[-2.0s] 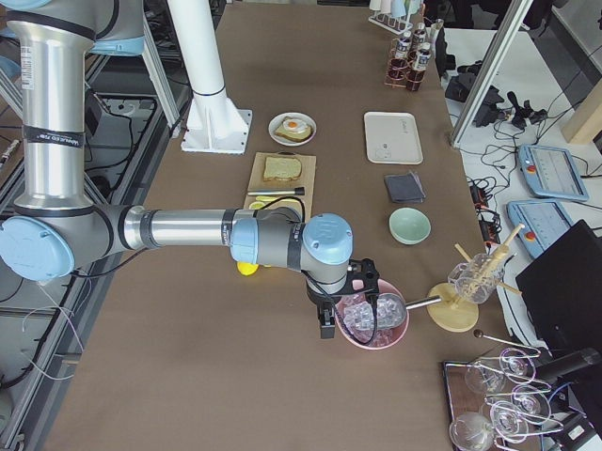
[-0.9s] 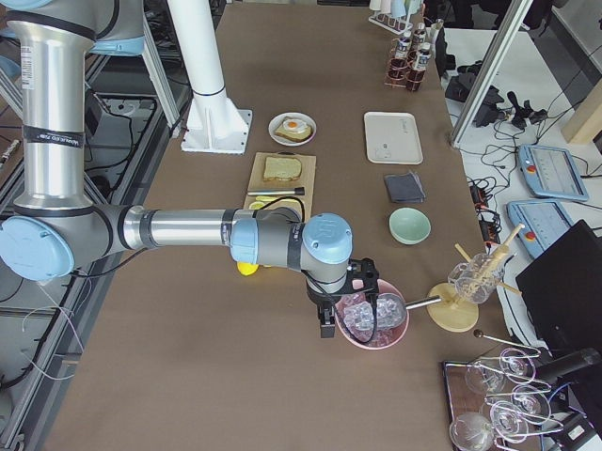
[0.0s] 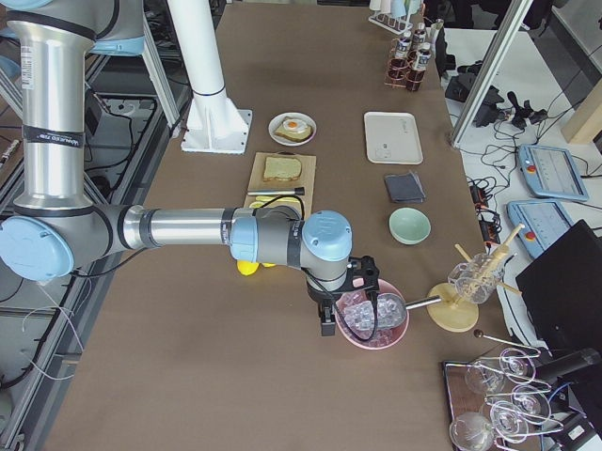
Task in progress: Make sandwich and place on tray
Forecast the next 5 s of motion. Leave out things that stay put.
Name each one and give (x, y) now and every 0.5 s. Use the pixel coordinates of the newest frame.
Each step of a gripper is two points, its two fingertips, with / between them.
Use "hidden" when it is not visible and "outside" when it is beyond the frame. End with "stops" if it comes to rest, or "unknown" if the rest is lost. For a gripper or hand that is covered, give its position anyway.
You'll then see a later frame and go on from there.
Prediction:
robot's left gripper: outside outside outside outside outside outside outside (342, 1)/(340, 2) (341, 13)/(342, 12) (335, 30)/(337, 28) (327, 45)/(330, 43)
robot's right gripper: (323, 293)/(327, 328) (323, 292)/(327, 328) (323, 291)/(327, 326) (325, 287)/(329, 323) (326, 279)/(332, 313) (330, 255)/(339, 287) (343, 222)/(354, 252) (347, 192)/(354, 221) (343, 173)/(345, 201) (334, 151)/(333, 179) (329, 134)/(324, 161)

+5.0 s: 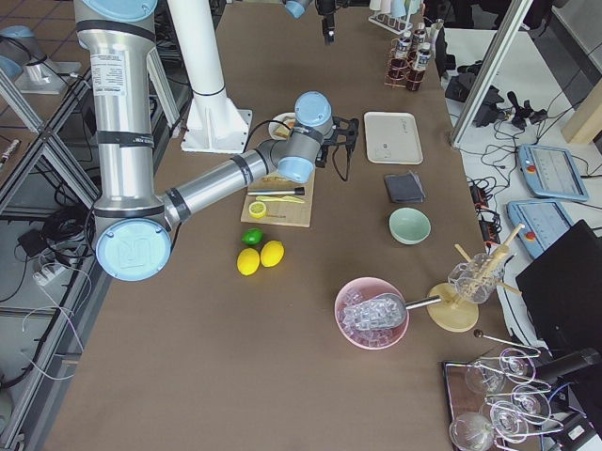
robot's left gripper: (327, 45)/(330, 43) (314, 53)/(317, 50) (307, 53)/(309, 49) (306, 54)/(309, 50) (307, 55)/(310, 51) (307, 56)/(310, 52) (308, 56)/(311, 52) stops
robot's right gripper: (329, 134)/(324, 161) (323, 128)/(317, 154) (318, 128)/(312, 152) (306, 134)/(300, 158) (295, 146)/(290, 167) (290, 158)/(286, 176) (286, 164)/(283, 182) (284, 167)/(280, 184) (283, 172)/(282, 180) (285, 174)/(284, 175) (293, 161)/(292, 162)

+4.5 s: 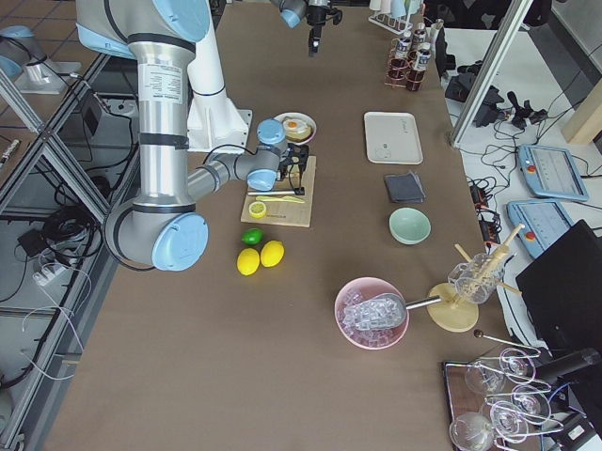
plain bread slice: (283, 167) hidden hidden hidden (297, 126) (295, 123) stops
robot's right gripper: (285, 173)/(285, 174) (293, 159)/(293, 160) (301, 140)/(301, 141) (303, 126)/(303, 127) (297, 123)/(297, 124) (294, 120)/(294, 121) (291, 122)/(291, 123) (291, 124)/(291, 125) (291, 123)/(291, 124) (296, 112)/(292, 131) (307, 107)/(302, 128)

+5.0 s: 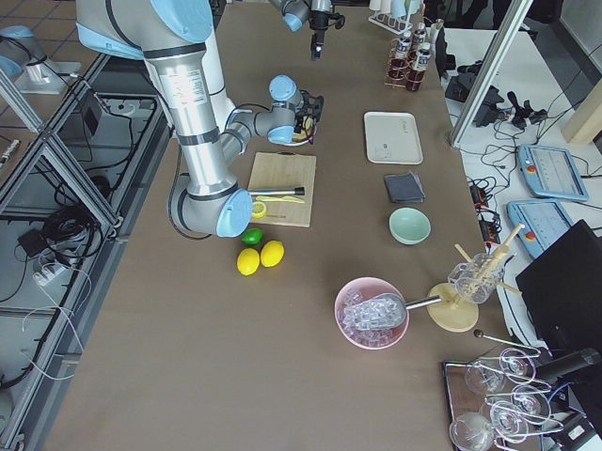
robot's left gripper: (312, 61)/(316, 59) (313, 62)/(316, 59) (308, 70)/(310, 67) (295, 77)/(297, 75) (283, 90)/(284, 90) (288, 94)/(287, 94) (291, 99)/(290, 100) (292, 104)/(292, 105) (293, 110)/(292, 111) (292, 113)/(292, 114) (291, 116)/(290, 116)
robot's right gripper: (307, 107)/(302, 128) (322, 108)/(316, 130) (333, 108)/(326, 131) (320, 109)/(315, 133) (315, 113)/(311, 137) stops

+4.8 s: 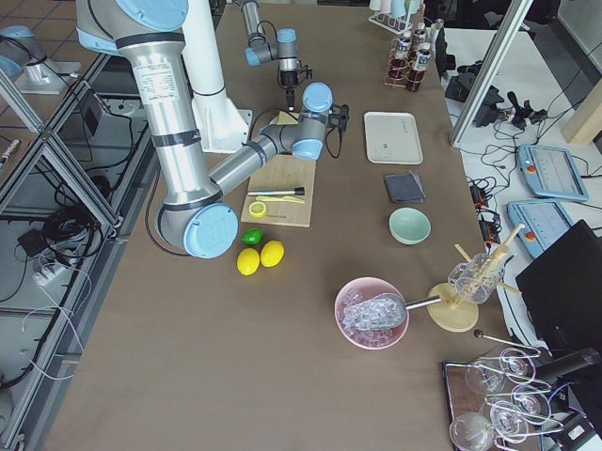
plain bread slice: (293, 123) (293, 120) (293, 118) (301, 116) (316, 114) (331, 112) (351, 112) (370, 112) (379, 112) (387, 114) (388, 117)
round white plate: (293, 129) (293, 127) (293, 125) (301, 123) (315, 122) (330, 120) (350, 120) (369, 119) (379, 120) (387, 121) (388, 124)
bread slice with fried egg: hidden hidden hidden hidden hidden (331, 120) (351, 120) (370, 119) (379, 120) (387, 121) (388, 124)
robot's left gripper: (291, 115)/(291, 116) (291, 116)/(291, 116) (292, 115)/(292, 115) (297, 112)/(297, 112) (306, 108)/(306, 109) (321, 108)/(321, 108) (343, 108)/(343, 108) (353, 107)/(354, 107) (361, 109)/(361, 109) (370, 109)/(371, 110) (377, 115)/(377, 115)
robot's right gripper: (316, 117)/(313, 140) (317, 117)/(314, 140) (317, 116)/(314, 140) (317, 116)/(314, 139) (322, 117)/(318, 140) (322, 114)/(318, 138) (323, 114)/(319, 137) (335, 116)/(332, 140) (349, 117)/(345, 141) (362, 110)/(357, 134) (372, 107)/(365, 131)

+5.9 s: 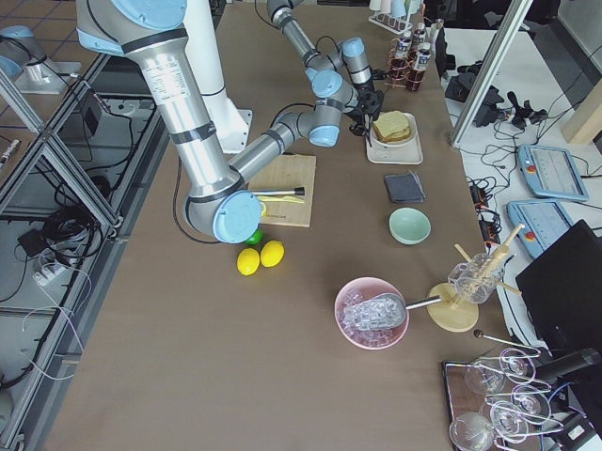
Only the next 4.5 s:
robot's left gripper: (372, 121)/(373, 121) (370, 119)/(377, 120) (370, 111)/(384, 113) (366, 103)/(379, 104) (356, 87)/(369, 88) (352, 68)/(363, 70) (356, 41)/(364, 46) (358, 9)/(362, 18) outside/(349, 7) outside/(331, 2)
robot's right gripper: (374, 107)/(367, 131) (374, 106)/(367, 131) (374, 105)/(367, 130) (375, 103)/(368, 128) (379, 105)/(373, 130) (386, 118)/(380, 144) (388, 160)/(386, 186) (383, 212)/(386, 238) (372, 247)/(380, 274) (348, 263)/(354, 294)

